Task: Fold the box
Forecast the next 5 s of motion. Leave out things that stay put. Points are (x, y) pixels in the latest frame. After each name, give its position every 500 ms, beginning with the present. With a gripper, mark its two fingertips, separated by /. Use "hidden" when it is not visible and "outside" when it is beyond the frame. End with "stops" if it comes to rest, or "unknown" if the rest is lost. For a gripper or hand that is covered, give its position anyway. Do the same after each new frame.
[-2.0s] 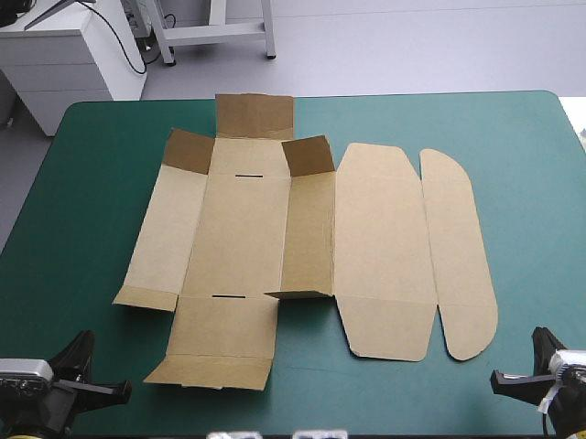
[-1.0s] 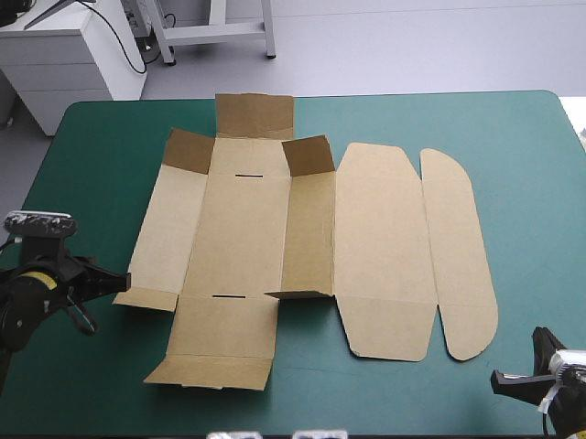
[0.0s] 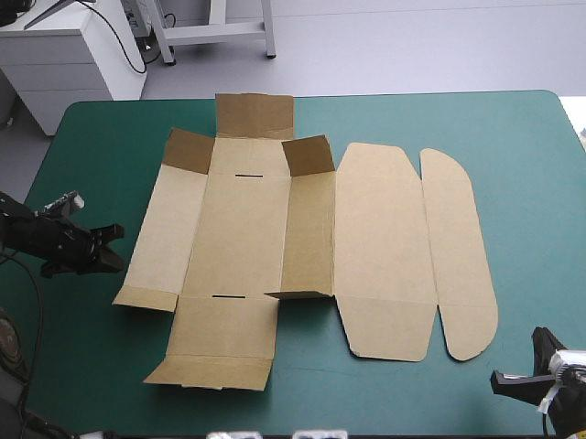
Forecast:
brown cardboard box: (306, 248) (306, 248) (306, 248) (307, 248) (309, 247) (302, 250) (286, 282) (276, 274) (287, 283) (295, 289) (295, 289)
left gripper: (123, 230)/(124, 266) (123, 236)/(134, 271) (160, 259)/(149, 276) (179, 248)/(165, 266) (181, 253)/(175, 258) (171, 257)/(166, 259) (186, 232)/(179, 211) (209, 165)/(205, 113) (226, 176)/(224, 140) (236, 189)/(236, 167) (238, 190)/(238, 169)
right gripper: (494, 380)/(538, 329) (494, 380)/(538, 329) (494, 380)/(538, 329) (494, 380)/(538, 329) (494, 380)/(538, 329) (494, 380)/(538, 329) (494, 380)/(538, 329) (494, 380)/(538, 329) (494, 380)/(538, 329) (493, 382)/(537, 332) (484, 324)/(519, 293)

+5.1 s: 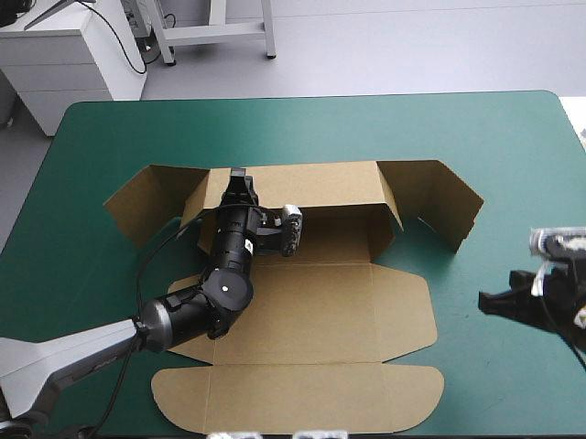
brown cardboard box: (295, 289) (295, 289) (295, 289) (292, 288) (287, 288) (284, 290) stops
left gripper: (238, 190)/(238, 169) (238, 190)/(238, 169) (238, 190)/(238, 169) (233, 184)/(233, 166) (227, 177)/(226, 162) stops
right gripper: (481, 302)/(512, 277) (450, 167)/(477, 175) (412, 126)/(432, 144) (394, 128)/(408, 154) (394, 140)/(407, 167) (396, 161)/(407, 190) (389, 208)/(392, 222) (387, 232)/(396, 248) (387, 236)/(402, 256) (376, 236)/(390, 258) (365, 235)/(378, 261)

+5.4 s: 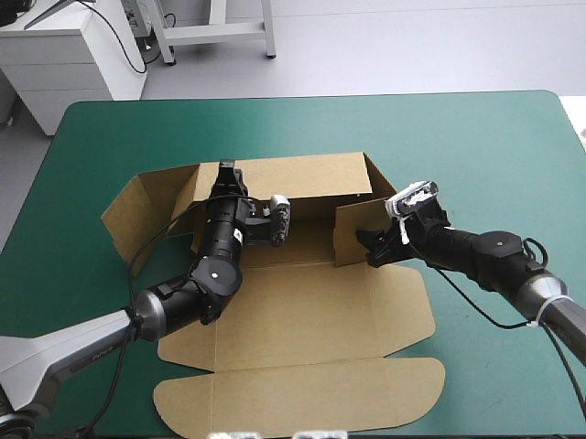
brown cardboard box: (281, 291) (281, 290) (281, 289) (279, 289) (279, 289) (280, 290) (281, 288) (284, 291) (286, 292) (286, 292) (294, 292)
left gripper: (227, 176)/(226, 161) (227, 176)/(226, 161) (227, 175)/(226, 161) (226, 174)/(225, 159) (226, 174)/(225, 159) (226, 175)/(225, 160) (226, 174)/(225, 159) (225, 174)/(224, 160) (224, 175)/(223, 160) (232, 192)/(229, 164) (261, 214)/(265, 180)
right gripper: (357, 235)/(370, 262) (347, 235)/(352, 266) (349, 227)/(349, 261) (361, 218)/(351, 253) (356, 221)/(350, 255) (338, 233)/(347, 263) (332, 234)/(341, 261) (339, 240)/(351, 235) (342, 243)/(356, 224) (342, 243)/(356, 223) (339, 234)/(354, 217)

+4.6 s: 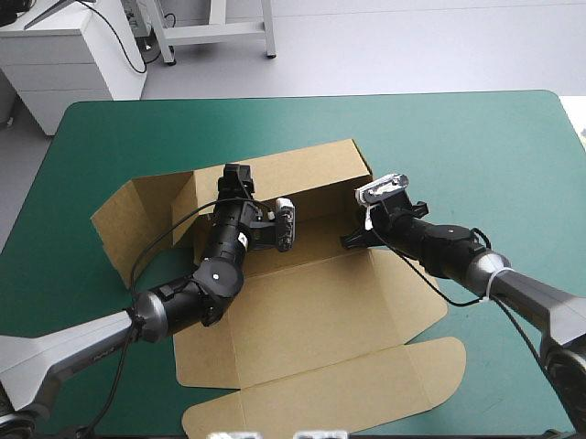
brown cardboard box: (286, 292) (296, 292) (299, 289) (299, 285) (308, 290) (310, 276) (322, 270) (323, 273) (315, 259) (315, 253) (314, 250)
left gripper: (234, 198)/(232, 166) (271, 219)/(277, 185) (267, 240)/(270, 204) (257, 237)/(209, 141) (182, 175)/(177, 142) (83, 121)/(76, 140) (102, 179)/(102, 185) (104, 197)/(105, 204) stops
right gripper: (342, 242)/(356, 223) (338, 232)/(353, 214) (340, 230)/(355, 213) (344, 227)/(360, 212) (353, 228)/(367, 217) (359, 206)/(375, 204) (374, 182)/(394, 188) (367, 183)/(395, 199) (359, 171)/(385, 191) (360, 164)/(380, 184) (355, 161)/(370, 183)

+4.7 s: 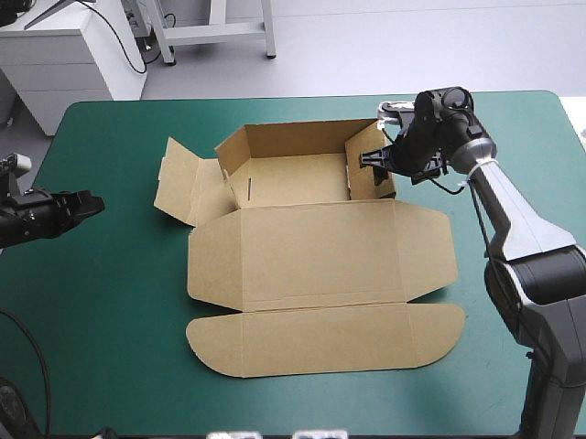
brown cardboard box: (314, 250) (314, 250) (314, 249) (322, 239) (322, 229) (308, 221) (321, 225) (334, 234) (345, 243) (346, 253) (334, 248)
left gripper: (103, 201)/(103, 208) (103, 201)/(103, 208) (103, 202)/(104, 208) (104, 197)/(105, 203) (107, 194)/(108, 200) (128, 194)/(129, 200) (181, 178)/(182, 184) (203, 173)/(204, 180) (215, 168)/(216, 174) (214, 156)/(216, 162) (189, 167)/(190, 173)
right gripper: (361, 160)/(377, 181) (350, 162)/(364, 184) (352, 172)/(381, 190) (372, 160)/(394, 170) (388, 150)/(406, 153) (393, 147)/(409, 149) (384, 146)/(401, 150) (383, 154)/(401, 157) (383, 163)/(401, 165) (380, 173)/(399, 175) (383, 175)/(401, 176)

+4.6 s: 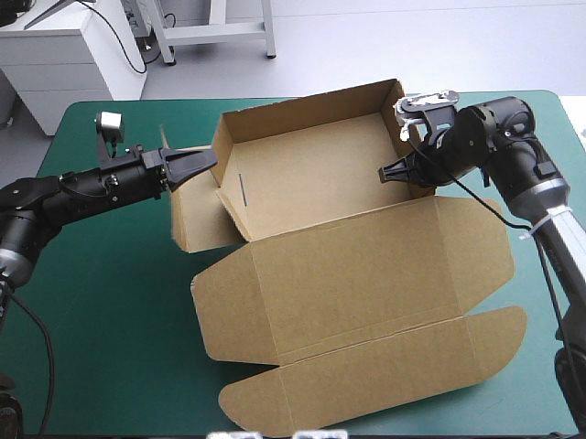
brown cardboard box: (346, 254) (333, 247) (320, 241) (307, 234) (331, 238) (343, 240) (355, 243) (364, 243) (362, 239) (360, 235) (365, 236)
left gripper: (214, 155)/(216, 161) (185, 168)/(187, 175) (156, 182)/(157, 189) (130, 196)/(131, 202) (182, 197)/(183, 204) (201, 188)/(202, 195) (221, 179)/(222, 187) (238, 173)/(238, 181) (246, 174)/(246, 182) (255, 175)/(255, 184) (256, 174)/(256, 185)
right gripper: (380, 175)/(398, 177) (384, 175)/(402, 176) (387, 175)/(405, 175) (391, 175)/(408, 174) (390, 170)/(407, 168) (391, 170)/(408, 168) (392, 169)/(409, 168) (391, 169)/(408, 166) (383, 166)/(402, 162) (376, 164)/(395, 159) (373, 165)/(392, 158)

